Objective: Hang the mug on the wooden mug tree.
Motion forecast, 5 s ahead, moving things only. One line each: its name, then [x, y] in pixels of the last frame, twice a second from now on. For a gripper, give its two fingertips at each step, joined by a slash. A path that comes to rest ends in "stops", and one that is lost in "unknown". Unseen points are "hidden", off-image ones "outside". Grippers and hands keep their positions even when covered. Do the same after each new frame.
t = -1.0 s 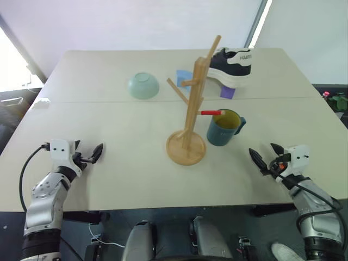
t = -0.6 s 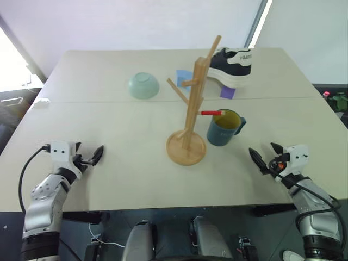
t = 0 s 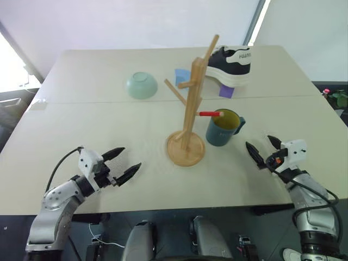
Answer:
teal mug with yellow interior: [224, 127] [224, 127] [222, 127] [219, 126] [220, 129] [219, 157] [216, 143] [210, 135] [206, 132] [204, 134] [202, 136]
left gripper: [125, 148]/[141, 163] [142, 150]/[156, 169] [147, 151]/[160, 171] [147, 152]/[160, 172] [146, 153]/[159, 173] [148, 145]/[161, 165] [150, 144]/[160, 166] [148, 142]/[158, 165] [151, 135]/[160, 160] [152, 130]/[161, 157] [151, 130]/[160, 156]
right gripper: [246, 141]/[268, 135] [238, 131]/[259, 123] [233, 129]/[251, 120] [228, 128]/[245, 117] [231, 126]/[234, 123] [232, 142]/[234, 139] [232, 126]/[233, 123] [225, 116]/[226, 112] [218, 113]/[220, 109] [216, 116]/[222, 103] [215, 118]/[227, 93]

